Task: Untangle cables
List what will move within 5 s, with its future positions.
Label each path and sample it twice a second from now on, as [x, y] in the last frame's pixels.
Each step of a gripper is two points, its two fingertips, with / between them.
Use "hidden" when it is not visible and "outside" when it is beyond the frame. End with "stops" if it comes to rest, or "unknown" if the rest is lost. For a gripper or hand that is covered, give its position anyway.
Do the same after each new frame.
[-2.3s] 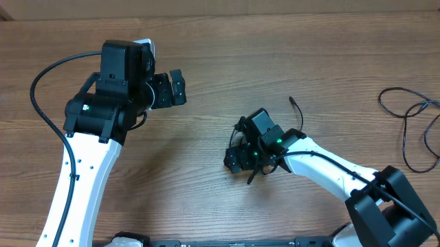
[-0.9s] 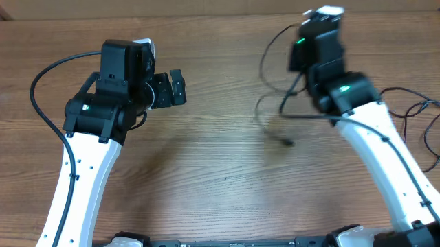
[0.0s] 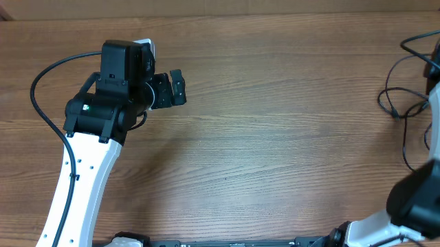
thin black cable: [407, 80] [410, 82] [414, 85] [416, 83] stops
robot's left gripper: [146, 88]/[184, 82] [146, 88]/[184, 82] [146, 88]/[184, 82] [146, 88]/[184, 82] [146, 88]/[184, 82] [146, 88]/[184, 82] [135, 95]/[174, 90] [124, 110]/[160, 113] [109, 137]/[143, 133] [120, 145]/[156, 143] [120, 145]/[156, 143]
robot's right gripper: outside outside [390, 48]/[422, 65] [314, 91]/[351, 98] [309, 93]/[346, 100] stops

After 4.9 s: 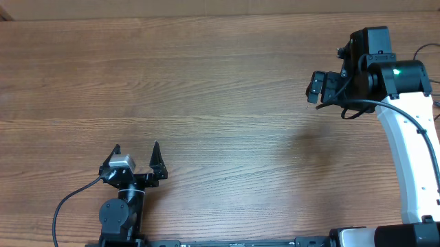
robot's right gripper: [309, 93]/[346, 100] [309, 91]/[346, 98] [317, 59]/[356, 64] [321, 111]/[358, 109] [309, 140]/[341, 138] [312, 139]/[346, 137] stops

